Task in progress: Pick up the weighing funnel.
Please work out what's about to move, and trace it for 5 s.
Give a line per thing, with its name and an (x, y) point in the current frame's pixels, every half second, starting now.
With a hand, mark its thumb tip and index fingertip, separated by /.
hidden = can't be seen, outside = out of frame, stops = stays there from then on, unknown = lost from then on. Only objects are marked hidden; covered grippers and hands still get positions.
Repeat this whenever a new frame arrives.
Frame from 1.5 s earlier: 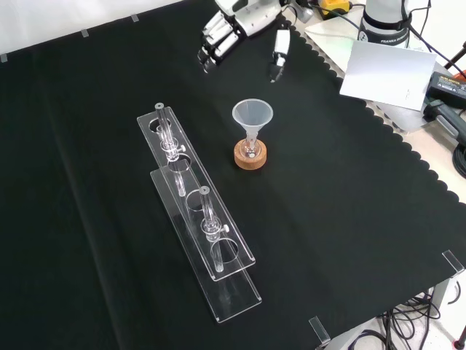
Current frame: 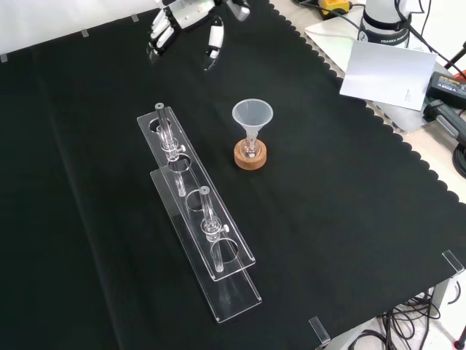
white five-fingered robot hand: (206, 70)/(152, 62) (192, 91)/(142, 87) (182, 106)/(135, 105) (182, 118)/(136, 118) (184, 122)/(137, 122) (185, 125)/(137, 125) (185, 127)/(137, 128) (186, 131)/(139, 133) (186, 131)/(139, 134) (186, 134)/(140, 139) (185, 136)/(140, 140)

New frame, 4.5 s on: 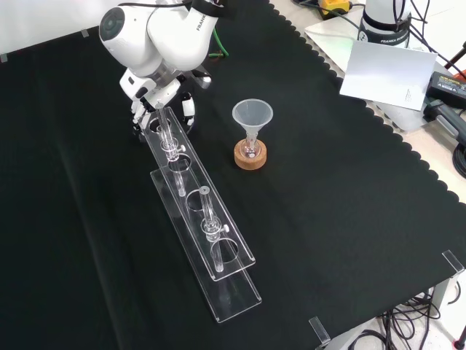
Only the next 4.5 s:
small clear glass weighing funnel: (165, 140) (165, 140) (165, 140) (165, 140) (165, 139) (165, 136) (166, 131) (164, 118) (166, 103) (168, 93)
white five-fingered robot hand: (186, 134)/(140, 139) (185, 136)/(140, 140) (183, 135)/(137, 139) (182, 134)/(135, 138) (180, 133)/(134, 137) (180, 132)/(135, 135) (180, 129)/(136, 127) (178, 117)/(133, 109) (182, 103)/(136, 96) (184, 93)/(138, 86)

